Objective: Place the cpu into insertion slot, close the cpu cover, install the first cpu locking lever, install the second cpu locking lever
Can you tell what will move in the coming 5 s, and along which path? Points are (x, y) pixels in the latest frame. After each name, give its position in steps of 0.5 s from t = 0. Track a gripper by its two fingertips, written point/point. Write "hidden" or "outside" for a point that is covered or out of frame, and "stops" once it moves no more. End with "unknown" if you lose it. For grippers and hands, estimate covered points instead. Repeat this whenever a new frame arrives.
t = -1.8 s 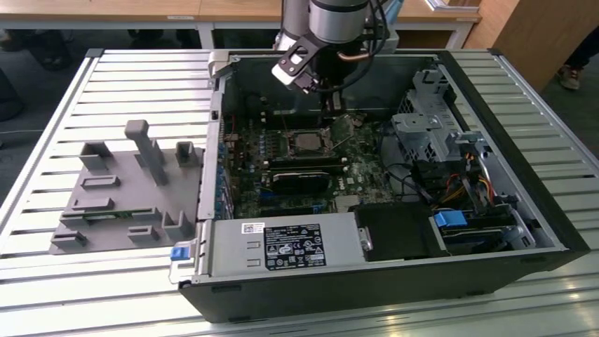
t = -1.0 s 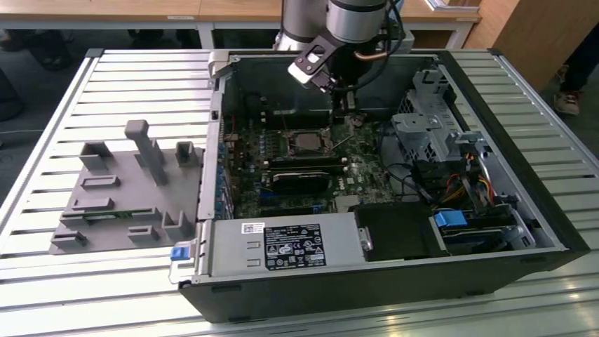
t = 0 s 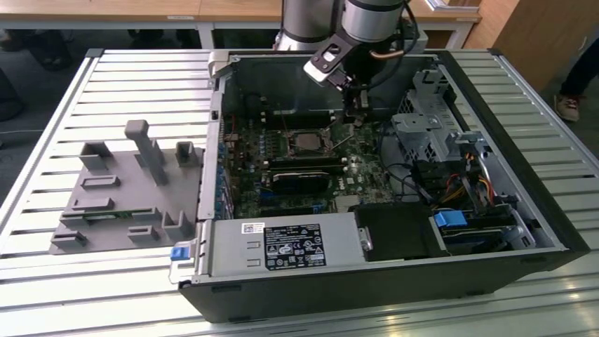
gripper: (346, 128)/(346, 128) (349, 127)/(349, 127) (353, 127)/(353, 127) (356, 127)/(356, 127) (357, 126)/(357, 126) (358, 126)/(358, 126) (359, 126)/(359, 126) (360, 127)/(360, 127) (359, 128)/(359, 128) (359, 129)/(359, 129) (354, 130)/(354, 129)

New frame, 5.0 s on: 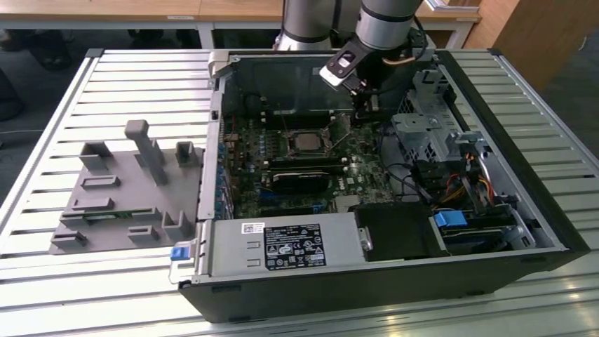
metal CPU socket cover: (340, 130) (338, 130) (336, 129) (334, 129) (331, 128) (330, 128) (328, 128) (326, 128) (323, 129) (321, 130) (319, 131)
gripper: (354, 130)/(354, 129) (350, 130)/(349, 130) (346, 130)/(346, 130) (344, 131)/(343, 130) (341, 131)/(341, 131) (338, 132)/(338, 132) (335, 132)/(335, 132) (332, 133)/(332, 132) (329, 133)/(329, 133) (325, 134)/(324, 134) (322, 135)/(322, 135)

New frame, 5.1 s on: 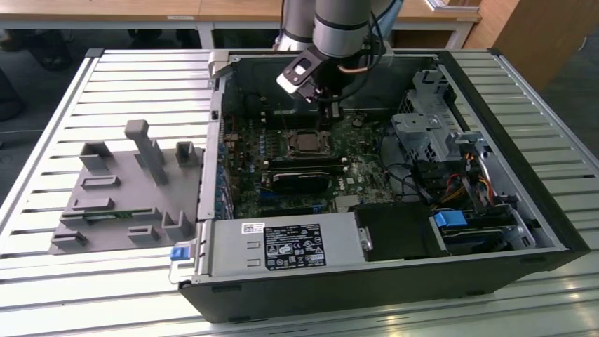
metal CPU socket cover: (318, 131) (315, 133) (312, 136) (310, 139) stops
gripper: (322, 136)/(322, 136) (319, 140)/(319, 140) (314, 141)/(314, 141) (309, 142)/(309, 142) (303, 143)/(303, 143) (299, 145)/(299, 145) (298, 147)/(298, 146) (298, 147)/(298, 147) (298, 146)/(298, 146) (300, 145)/(300, 145) (304, 145)/(304, 145)

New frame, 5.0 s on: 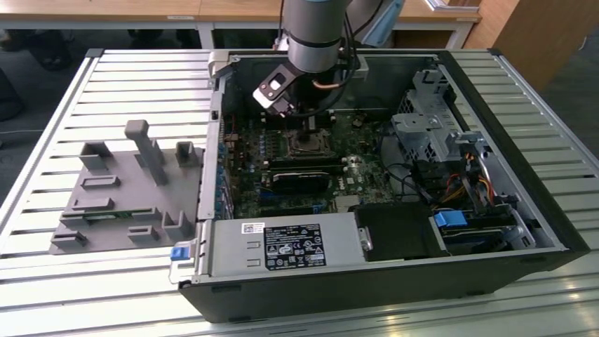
gripper: (304, 145)/(304, 145) (306, 145)/(306, 145) (307, 145)/(307, 145) (307, 144)/(307, 144) (308, 142)/(308, 142) (308, 139)/(308, 139) (308, 135)/(308, 135) (309, 130)/(309, 130) stops

